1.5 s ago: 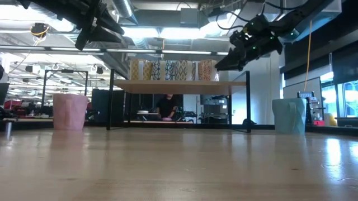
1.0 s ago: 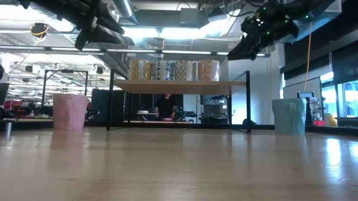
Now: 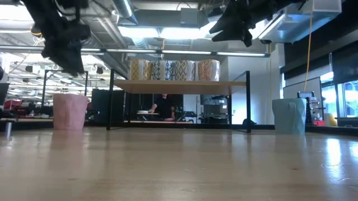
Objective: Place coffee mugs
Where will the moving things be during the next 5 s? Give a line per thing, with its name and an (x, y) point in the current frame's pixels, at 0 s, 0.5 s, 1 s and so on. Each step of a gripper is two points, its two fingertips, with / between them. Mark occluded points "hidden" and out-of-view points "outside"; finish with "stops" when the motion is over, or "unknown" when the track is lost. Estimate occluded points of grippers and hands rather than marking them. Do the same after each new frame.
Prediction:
pink faceted mug: (70, 112) (68, 111) (66, 111) (72, 103) (85, 89) (108, 86) (125, 104) (129, 109) stops
robot's left gripper: (77, 76)/(83, 74) (73, 99)/(79, 99) (73, 105)/(75, 105) (74, 100)/(75, 100) (92, 76)/(93, 75) (119, 71)/(120, 70) (140, 94)/(141, 94) (140, 99)/(144, 98) (137, 65)/(141, 61) (106, 8)/(103, 1) (78, 14)/(74, 6)
robot's right gripper: (209, 32)/(212, 40) (215, 38)/(217, 45) (211, 31)/(212, 38) (211, 29)/(211, 38) (223, 29)/(220, 44) (246, 54)/(240, 64) (257, 62)/(248, 70) (258, 63)/(248, 70) (258, 63)/(248, 70) (218, 42)/(215, 57) (161, 76)/(164, 90)

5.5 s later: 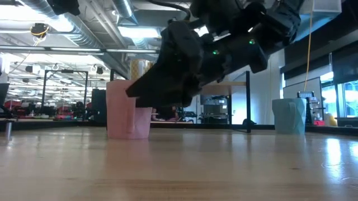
pink faceted mug: (130, 109) (129, 109) (126, 81) (122, 54) (129, 43) (133, 55) (135, 61) (135, 63) stops
robot's left gripper: (78, 13)/(74, 5) (78, 13)/(74, 5) (78, 13)/(74, 5) (72, 0)/outside outside (83, 0)/outside (83, 0)/outside outside stops
robot's right gripper: (125, 95)/(134, 106) (111, 102)/(119, 109) (116, 98)/(117, 98) (101, 34)/(102, 35) (109, 15)/(109, 16) (119, 40)/(120, 41) (123, 49)/(123, 50) (121, 52)/(122, 53) (121, 57)/(123, 59) (124, 62)/(128, 66) (126, 62)/(129, 66)

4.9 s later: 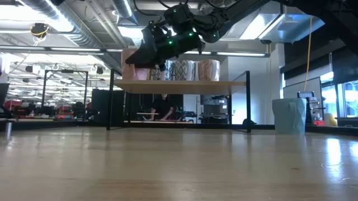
blue faceted mug: (289, 116) (289, 116) (289, 116) (289, 116) (289, 116) (289, 116) (289, 116) (289, 116) (293, 116) (281, 103) (264, 90)
robot's right gripper: (126, 62)/(129, 66) (130, 59)/(133, 63) (149, 43)/(152, 48) (193, 21)/(196, 27) (238, 24)/(242, 28) (283, 64)/(289, 66) (281, 87)/(287, 87) (278, 101)/(283, 102) (284, 108)/(285, 108) (279, 93)/(279, 93) (258, 73)/(258, 73)

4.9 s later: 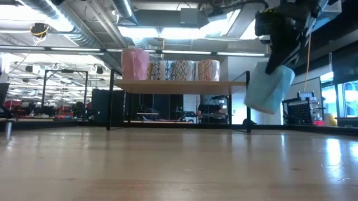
blue faceted mug: (268, 88) (244, 100) (233, 109) (233, 112) (233, 112) (233, 112) (231, 112) (221, 89) (208, 66) (187, 44) (180, 41)
robot's right gripper: (265, 74)/(265, 74) (238, 87)/(238, 87) (232, 99)/(232, 99) (229, 81)/(230, 87) (250, 57)/(251, 66) (262, 97)/(262, 105) (241, 103)/(241, 111) (230, 97)/(230, 99) (191, 39)/(191, 40) (173, 17)/(173, 18) (169, 17)/(169, 18)

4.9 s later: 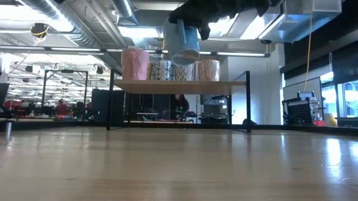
blue faceted mug: (181, 41) (173, 44) (169, 58) (164, 65) stops
robot's right gripper: (169, 16)/(169, 17) (161, 21)/(161, 22) (156, 40)/(156, 40) (152, 53)/(152, 53) (150, 55)/(150, 56) (151, 57)/(151, 57) (150, 56)/(151, 56) (148, 55)/(148, 55) (148, 59)/(149, 60) (149, 60)/(151, 63) (151, 62)/(154, 65)

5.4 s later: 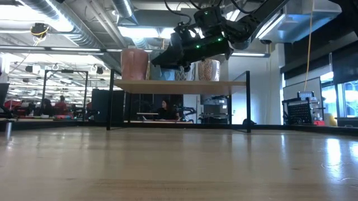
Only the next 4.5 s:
robot's left gripper: outside outside outside outside outside outside outside outside outside (86, 4)/outside
robot's right gripper: (152, 63)/(155, 66) (152, 65)/(155, 68) (152, 63)/(156, 68) (157, 63)/(161, 68) (157, 61)/(162, 66) (165, 61)/(169, 66) (160, 58)/(164, 64) (166, 40)/(169, 49) outside/(163, 9) outside

